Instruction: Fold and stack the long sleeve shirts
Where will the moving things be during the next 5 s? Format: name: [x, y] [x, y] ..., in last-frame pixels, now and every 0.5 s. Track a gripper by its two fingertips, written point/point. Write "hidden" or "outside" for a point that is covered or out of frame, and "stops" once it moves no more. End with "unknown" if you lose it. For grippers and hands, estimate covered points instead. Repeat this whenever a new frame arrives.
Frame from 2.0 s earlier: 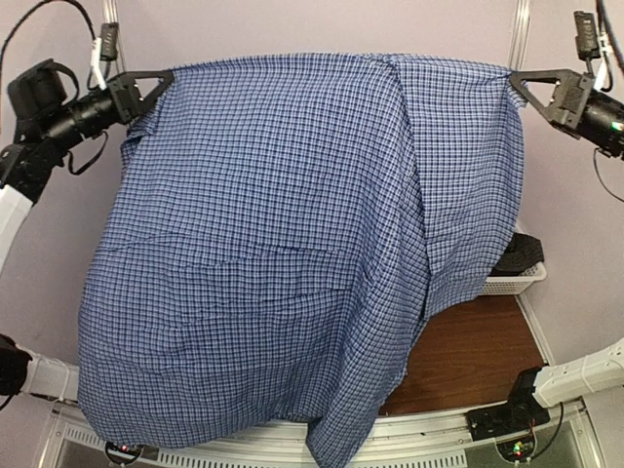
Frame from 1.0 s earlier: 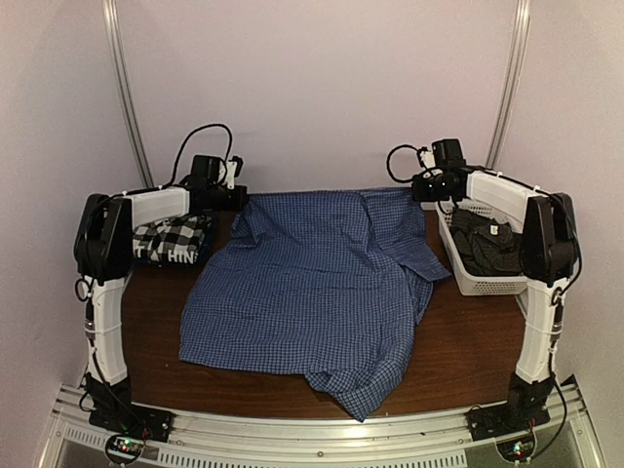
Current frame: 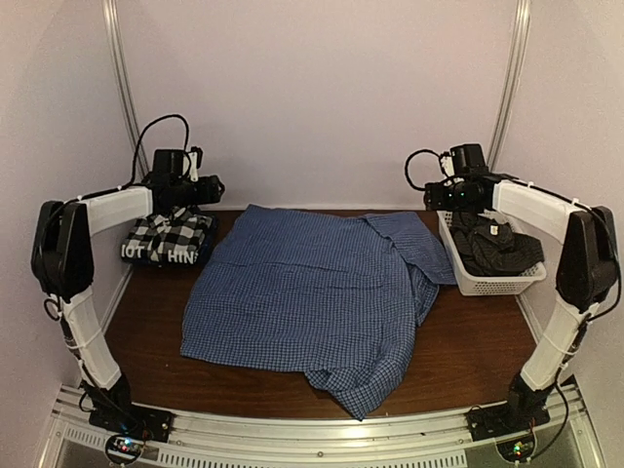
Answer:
robot's left gripper: [203, 192]/[225, 189] [239, 237]/[261, 237] [245, 252]/[267, 254] [245, 255]/[267, 257] [242, 276]/[264, 277] [241, 276]/[263, 277] [241, 277]/[263, 279] [241, 293]/[262, 295] [237, 302]/[258, 302] [230, 304]/[252, 304] [215, 311]/[238, 311]
robot's right gripper: [424, 200]/[450, 200] [413, 258]/[435, 252] [423, 276]/[438, 271] [434, 268]/[434, 268] [418, 175]/[418, 175] [365, 201]/[366, 201] [382, 222]/[411, 223] [426, 295]/[442, 295] [419, 301]/[432, 301] [427, 306]/[436, 305] [448, 299]/[455, 297]

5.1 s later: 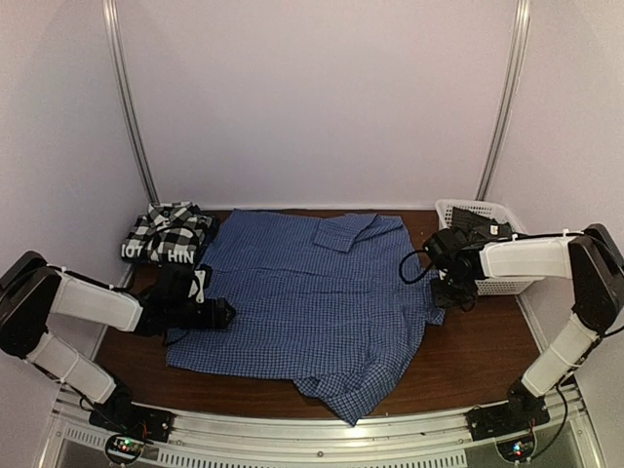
blue checked long sleeve shirt: [306, 304] [306, 304] [306, 304] [306, 304] [306, 304] [308, 301] [311, 295] [315, 288] stops
robot's left gripper: [211, 313]/[234, 312] [213, 313]/[235, 312] [217, 299]/[242, 300] [220, 286]/[246, 287] [220, 288]/[247, 288] [219, 291]/[245, 293] [220, 299]/[244, 302] [232, 305]/[254, 318] [250, 325]/[276, 348] [242, 325]/[268, 347] [226, 332]/[247, 346]
robot's right gripper: [446, 298]/[453, 297] [422, 302]/[428, 301] [371, 337]/[393, 326] [330, 412]/[350, 384] [345, 411]/[355, 396] [369, 391]/[369, 391] [388, 345]/[388, 345] [391, 320]/[391, 320] [385, 315]/[385, 315] stops

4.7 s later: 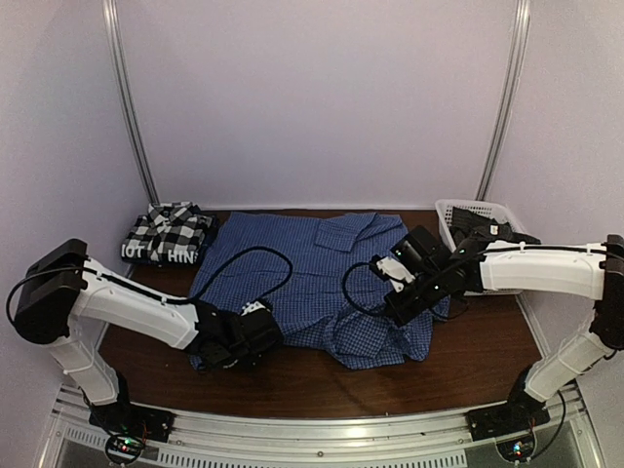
robot's left gripper: [230, 329]/[256, 347] [223, 336]/[239, 347] [225, 341]/[227, 342] [217, 310]/[217, 311] [208, 296]/[215, 302] [213, 298]/[213, 299] [212, 271]/[212, 272] [203, 275]/[209, 281] [186, 273]/[194, 281] [185, 253]/[201, 264] [263, 268]/[293, 281]
robot's right gripper: [387, 313]/[387, 313] [387, 312]/[387, 312] [388, 312]/[388, 312] [386, 304]/[386, 304] [390, 298]/[390, 298] [393, 296]/[393, 296] [389, 286]/[389, 286] [385, 278]/[385, 278] [384, 274]/[385, 274] [388, 267]/[397, 263] [395, 267]/[416, 261]

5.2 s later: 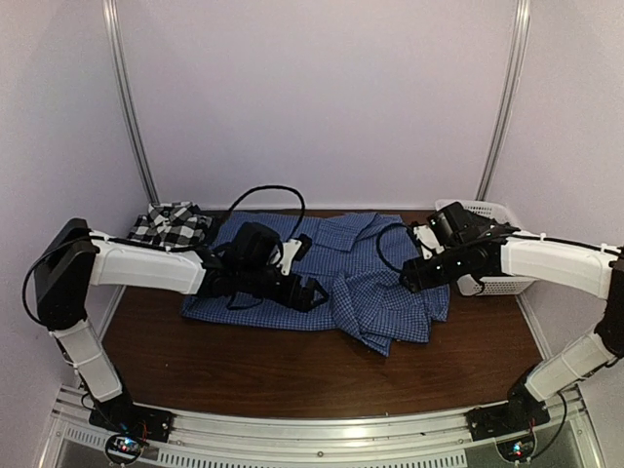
robot's left gripper: [301, 288]/[328, 298] [344, 304]/[357, 307] [368, 268]/[368, 268] [354, 248]/[354, 248] [355, 249]/[355, 249] [355, 249]/[355, 249] [348, 250]/[351, 250] [339, 264]/[348, 264] [322, 258]/[335, 260] [281, 261]/[298, 262] [241, 271]/[265, 271]
robot's right gripper: [401, 281]/[422, 275] [403, 287]/[424, 282] [405, 290]/[427, 286] [398, 292]/[420, 288] [377, 308]/[396, 302] [379, 316]/[379, 316] [402, 235]/[402, 235] [413, 225]/[413, 225] [422, 212]/[422, 212] [373, 223]/[374, 223] [310, 274]/[323, 261]

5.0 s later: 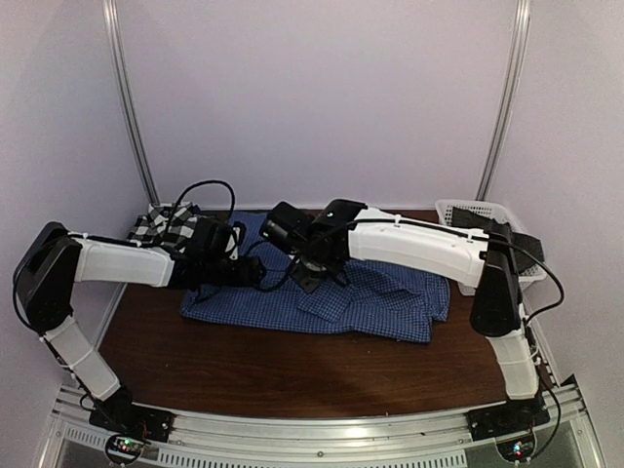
robot's left gripper: [240, 271]/[265, 272] [248, 283]/[272, 283] [252, 285]/[274, 284] [253, 287]/[275, 288] [271, 300]/[292, 302] [290, 305]/[305, 306] [305, 299]/[316, 301] [312, 297]/[316, 298] [301, 277]/[301, 277] [314, 212]/[314, 212] [312, 207]/[312, 207]
robot's right gripper: [309, 276]/[324, 261] [349, 273]/[374, 264] [338, 288]/[358, 283] [323, 294]/[333, 293] [295, 297]/[304, 297] [300, 295]/[309, 296] [304, 290]/[313, 292] [305, 290]/[313, 291] [334, 268]/[346, 270] [376, 254]/[395, 253] [391, 267]/[412, 265]

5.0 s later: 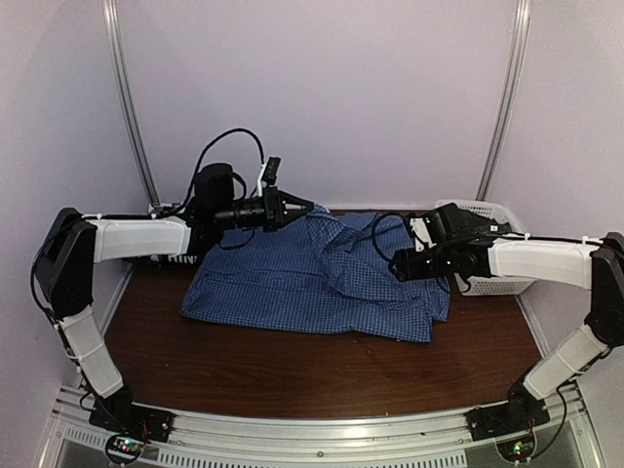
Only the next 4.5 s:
robot's left gripper: [312, 207]/[312, 207] [254, 232]/[254, 232] [248, 255]/[248, 254] [232, 255]/[240, 250] [214, 269]/[226, 264] [240, 273]/[257, 269] [248, 286]/[260, 285] [233, 274]/[236, 273] [208, 274]/[221, 273] [218, 258]/[230, 256]
robot's right gripper: [391, 267]/[412, 265] [397, 281]/[419, 278] [395, 295]/[417, 292] [383, 300]/[404, 295] [378, 303]/[399, 298] [376, 309]/[397, 303] [378, 312]/[399, 306] [383, 313]/[405, 307] [390, 315]/[413, 307] [391, 314]/[414, 307]

